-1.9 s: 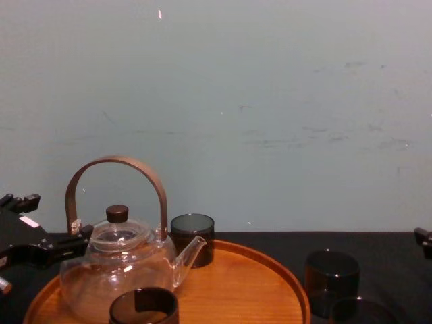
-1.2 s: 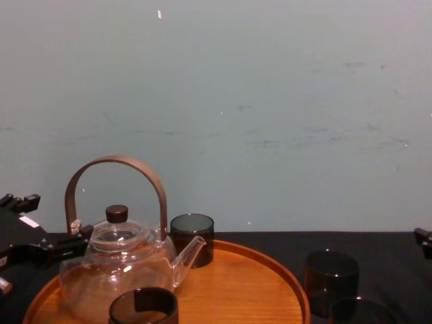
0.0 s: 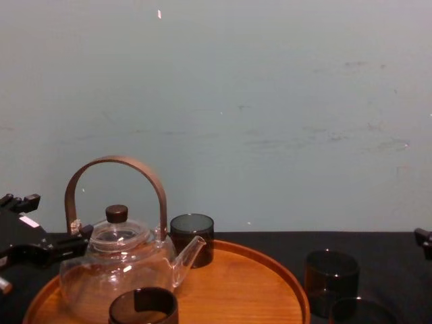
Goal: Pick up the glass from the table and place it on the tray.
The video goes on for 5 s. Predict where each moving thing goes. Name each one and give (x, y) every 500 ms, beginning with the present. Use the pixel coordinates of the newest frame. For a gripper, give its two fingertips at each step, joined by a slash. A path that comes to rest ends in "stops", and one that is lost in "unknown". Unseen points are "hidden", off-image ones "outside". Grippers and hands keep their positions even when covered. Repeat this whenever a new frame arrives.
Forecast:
right gripper: (417, 236)/(431, 213) (410, 267)/(431, 241) (409, 285)/(431, 257) (412, 295)/(431, 264) (412, 306)/(431, 273) (355, 323)/(396, 311) (336, 323)/(378, 315) (332, 323)/(373, 315) (329, 323)/(370, 316) (328, 323)/(368, 317) (324, 323)/(364, 313)

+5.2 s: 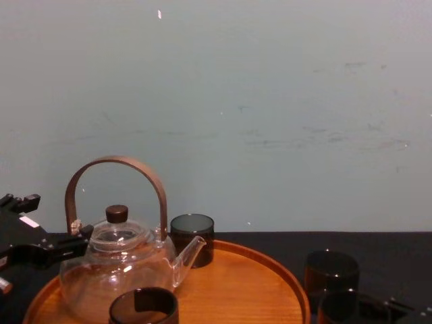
smoky glass cup: (354, 310) (323, 301) (278, 295) (252, 288) (235, 294) (230, 300) (228, 304) (226, 308) stops
right gripper: (322, 323)/(362, 310) (288, 323)/(331, 287) (245, 314)/(289, 277) (220, 302)/(264, 267) (204, 311)/(247, 274) (199, 317)/(242, 283) (198, 320)/(240, 292) (196, 323)/(239, 300) (194, 323)/(239, 301) (193, 323)/(242, 293) (216, 319)/(265, 281)

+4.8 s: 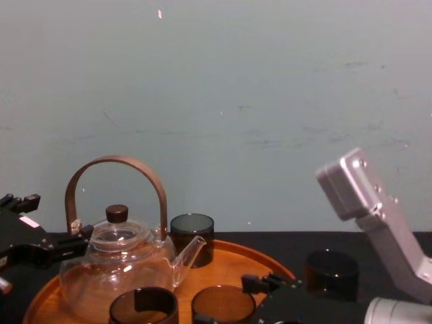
right gripper: (195, 323)/(244, 283) (247, 313)/(295, 276) (299, 302)/(345, 269) (351, 292)/(396, 261) (349, 286)/(393, 258) (347, 281)/(390, 255) (342, 276)/(385, 253) (333, 276)/(375, 253) (328, 277)/(370, 254) (324, 276)/(365, 253) (319, 276)/(360, 253)

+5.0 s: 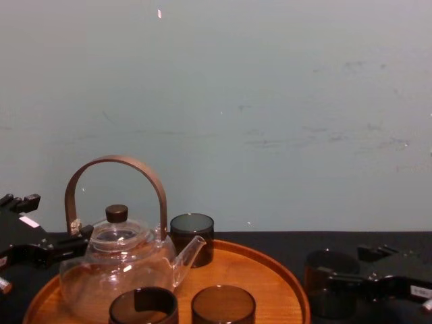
smoky glass cup: (331, 284) (331, 284) (331, 284) (331, 284) (328, 278) (317, 265) (302, 258) (284, 255) (267, 253) (254, 257) (248, 267)
right gripper: (319, 276)/(360, 253) (316, 282)/(355, 259) (318, 279)/(352, 259) (318, 279)/(352, 259) (314, 271)/(348, 252) (301, 257)/(336, 236) (285, 251)/(320, 228) (268, 250)/(302, 226) (252, 248)/(285, 225) (240, 252)/(272, 228) (235, 264)/(267, 239)

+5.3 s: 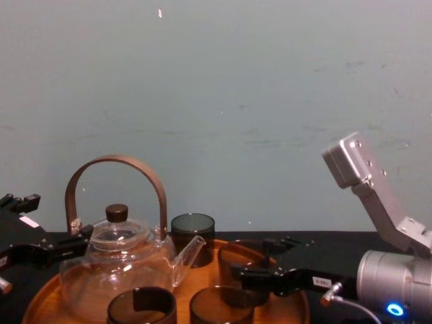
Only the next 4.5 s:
right gripper: (233, 272)/(265, 246) (233, 277)/(265, 252) (238, 270)/(273, 240) (256, 255)/(294, 224) (283, 242)/(323, 212) (332, 244)/(374, 216) (363, 247)/(407, 223) (367, 250)/(411, 226) stops

